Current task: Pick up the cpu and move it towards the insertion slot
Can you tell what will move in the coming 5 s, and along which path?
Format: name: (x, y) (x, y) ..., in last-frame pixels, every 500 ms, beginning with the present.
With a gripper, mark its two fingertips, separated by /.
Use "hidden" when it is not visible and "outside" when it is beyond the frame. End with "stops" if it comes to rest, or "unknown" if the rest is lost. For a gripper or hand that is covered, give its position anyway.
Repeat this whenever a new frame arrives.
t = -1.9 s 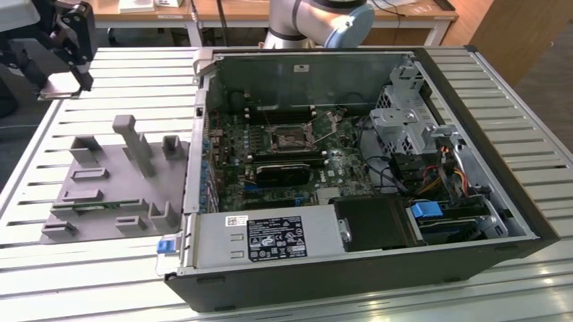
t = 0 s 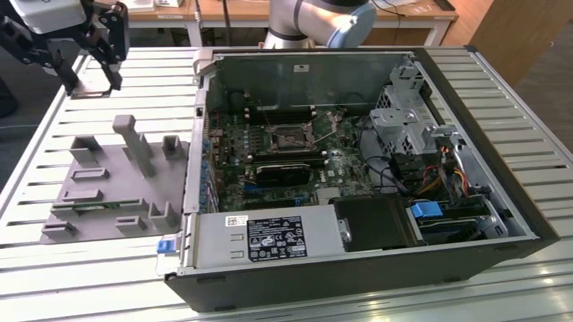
silver square CPU: (91, 84) (101, 84) (111, 83) (122, 83) (133, 83) (145, 83) (156, 82) (169, 82) (181, 82) (194, 82) (208, 81)
gripper: (120, 88)/(83, 90) (128, 88)/(92, 90) (138, 88)/(102, 89) (148, 87)/(113, 89) (158, 87)/(123, 89) (170, 86)/(135, 88) (181, 86)/(146, 88) (192, 86)/(158, 88) (203, 85)/(170, 87) (215, 85)/(182, 87) (229, 84)/(196, 86)

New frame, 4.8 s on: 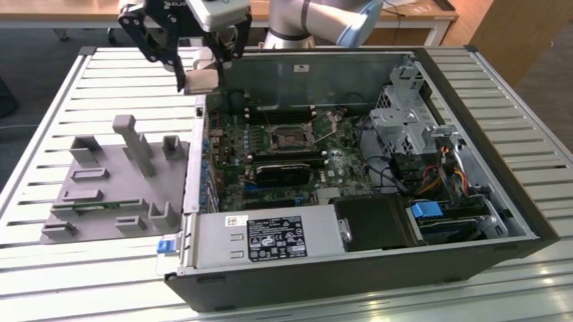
silver square CPU: (201, 81) (218, 81) (235, 80) (251, 80) (264, 79) (278, 79) (292, 78) (300, 77) (302, 75) (301, 72) (301, 69)
gripper: (223, 85)/(190, 86) (238, 84)/(205, 86) (255, 84)/(222, 85) (271, 83)/(238, 85) (286, 83)/(255, 84) (302, 82)/(271, 84) (312, 82)/(281, 83) (317, 81)/(287, 82) (317, 78)/(287, 80) (316, 75)/(287, 76) (315, 72)/(287, 73)

